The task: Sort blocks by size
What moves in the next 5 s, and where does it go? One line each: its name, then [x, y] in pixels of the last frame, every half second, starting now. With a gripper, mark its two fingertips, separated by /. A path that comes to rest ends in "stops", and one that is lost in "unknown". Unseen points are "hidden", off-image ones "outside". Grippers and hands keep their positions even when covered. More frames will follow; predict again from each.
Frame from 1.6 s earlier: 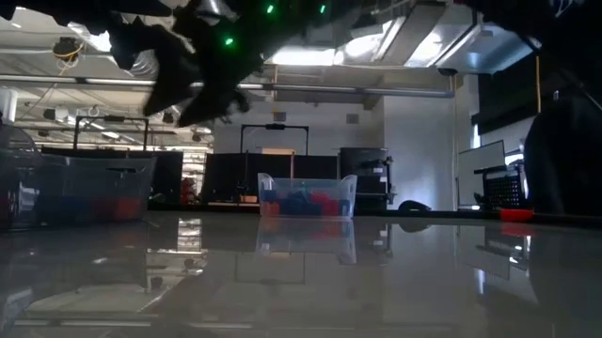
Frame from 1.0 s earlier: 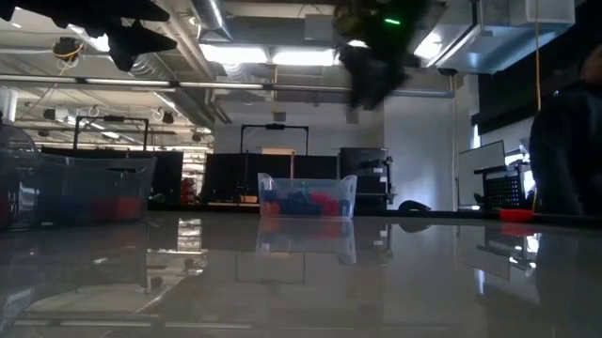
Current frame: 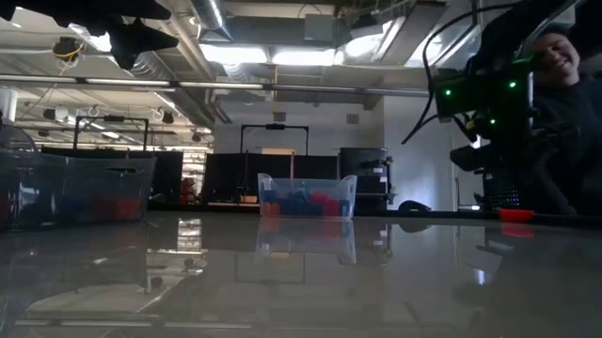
red block: [515, 215] [514, 215] [512, 214] [509, 215] [507, 214] [507, 213] [503, 213] [496, 212] [487, 214] [481, 215] [482, 215]
robot's right gripper: [503, 189]/[525, 183] [513, 195]/[515, 195] [526, 204]/[531, 204] [515, 219]/[519, 219] [501, 219]/[505, 218] [503, 200]/[512, 198] [497, 203]/[524, 201] [488, 217]/[514, 215] [471, 224]/[495, 222] [470, 212]/[495, 211] [474, 215]/[500, 214]

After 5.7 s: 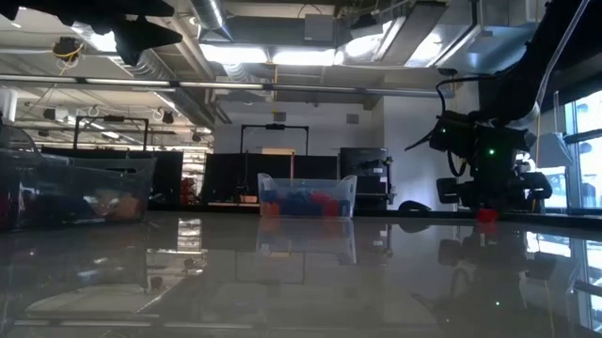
red block: [486, 215] [441, 185] [360, 121] [276, 100] [158, 107] [104, 162] [106, 179] [109, 197] stops
robot's left gripper: [180, 38]/[172, 16] [180, 38]/[172, 15] [180, 37]/[172, 16] [180, 37]/[172, 16] [180, 37]/[172, 15] [182, 31]/[175, 7] [160, 17]/[151, 2] [142, 34]/[140, 31] [142, 45]/[141, 43] [133, 59]/[131, 58] [130, 58]/[128, 57]
robot's right gripper: [478, 218]/[494, 218] [435, 197]/[449, 198] [361, 114]/[367, 125] [271, 94]/[278, 106] [151, 98]/[163, 109] [99, 107]/[122, 122] [165, 68]/[179, 81] [227, 71]/[227, 71] [324, 60]/[324, 63] [352, 66]/[350, 69] [413, 88]/[411, 92]

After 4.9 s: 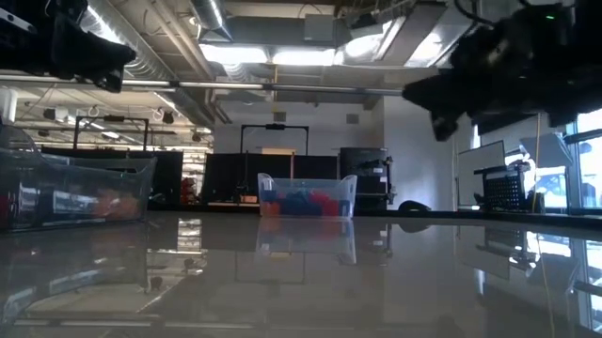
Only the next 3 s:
robot's left gripper: [130, 57]/[128, 55] [129, 60]/[127, 59] [126, 77]/[124, 76] [137, 77]/[136, 76] stops
robot's right gripper: [401, 89]/[399, 92] [442, 79]/[440, 82] [469, 77]/[466, 80] [477, 77]/[474, 80] [475, 94]/[473, 97] stops

